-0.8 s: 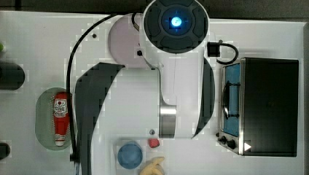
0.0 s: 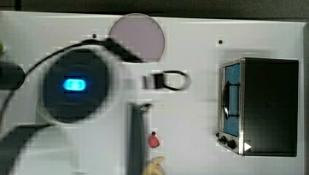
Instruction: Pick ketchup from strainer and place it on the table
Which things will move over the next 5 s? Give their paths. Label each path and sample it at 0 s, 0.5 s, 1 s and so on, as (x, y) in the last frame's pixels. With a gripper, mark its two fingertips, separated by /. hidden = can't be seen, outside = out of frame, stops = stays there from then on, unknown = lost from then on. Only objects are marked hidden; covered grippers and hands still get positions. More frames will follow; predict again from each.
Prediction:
red ketchup bottle: hidden hidden (62, 117) (62, 117) (62, 119) (61, 121) (60, 124) hidden hidden hidden hidden
black two-finger gripper: (114, 86)/(85, 88) (74, 106)/(57, 109) (52, 116)/(43, 118) (61, 110)/(48, 112) (68, 109)/(52, 110) (67, 112)/(52, 113) (68, 112)/(55, 113) (93, 91)/(81, 92) (119, 69)/(106, 70) (147, 49)/(134, 50) (196, 67)/(185, 63)

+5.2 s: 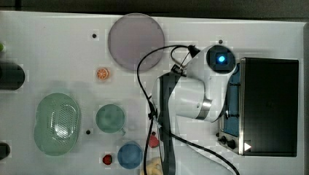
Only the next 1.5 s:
black two-finger gripper: (203, 79)/(193, 73) (187, 86)/(176, 83) (192, 78)/(175, 76) (195, 73)/(175, 71)

